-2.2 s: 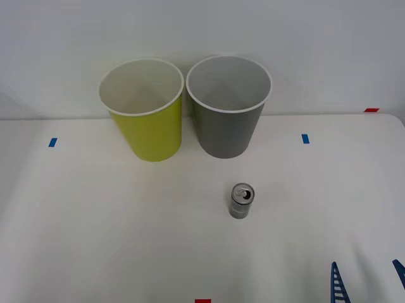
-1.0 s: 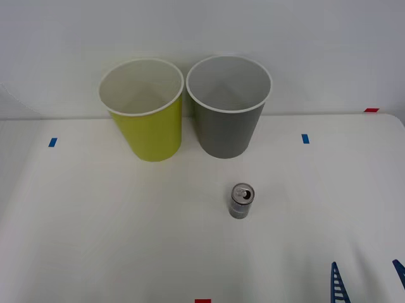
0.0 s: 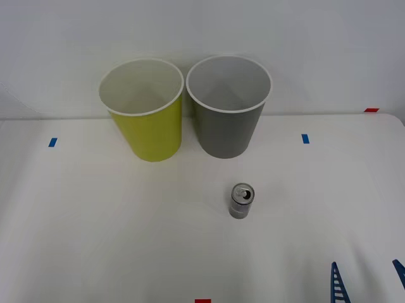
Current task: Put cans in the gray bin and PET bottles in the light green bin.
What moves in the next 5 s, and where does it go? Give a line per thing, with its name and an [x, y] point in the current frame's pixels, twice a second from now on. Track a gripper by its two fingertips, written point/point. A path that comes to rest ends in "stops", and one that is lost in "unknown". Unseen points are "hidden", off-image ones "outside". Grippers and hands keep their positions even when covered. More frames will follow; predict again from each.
robot's left gripper: outside outside outside [117, 288]/[76, 266] [158, 263]/[128, 229] [186, 247]/[156, 216] [207, 240]/[179, 206] [234, 222]/[205, 191] [245, 220]/[215, 190] [255, 215]/[225, 186] [265, 211]/[234, 184]

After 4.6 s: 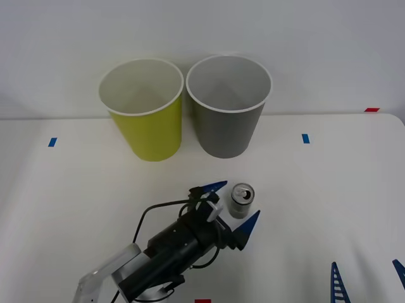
small silver and black can: [242, 201] [243, 202] [244, 203] [243, 198] [238, 186] [207, 165] [173, 126] [193, 85] [212, 45] [225, 40] [236, 41]
robot's left gripper: [257, 213]/[227, 185] [267, 210]/[236, 183] [261, 203]/[245, 189] [250, 195]/[249, 194] [243, 181]/[241, 180] [216, 159]/[215, 158] [185, 117]/[184, 117] [191, 60]/[190, 60] [218, 34]/[217, 34] [248, 23]/[246, 23] [245, 33]/[244, 33]

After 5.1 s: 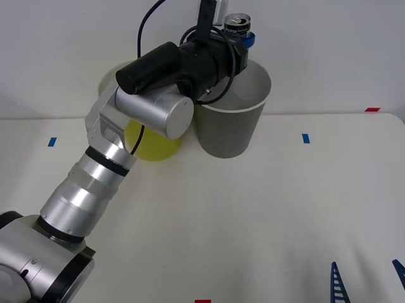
small silver and black can: [236, 42] [234, 51] hidden hidden hidden hidden hidden hidden hidden hidden hidden
robot's left gripper: [245, 34]/[243, 33] [253, 34]/[230, 28] [241, 48]/[198, 39] [199, 110]/[156, 99] [175, 159]/[132, 146] [165, 188]/[123, 173] [141, 236]/[99, 223] [105, 262]/[56, 256] [112, 275]/[62, 270] [113, 278]/[62, 273] [113, 278]/[62, 273]

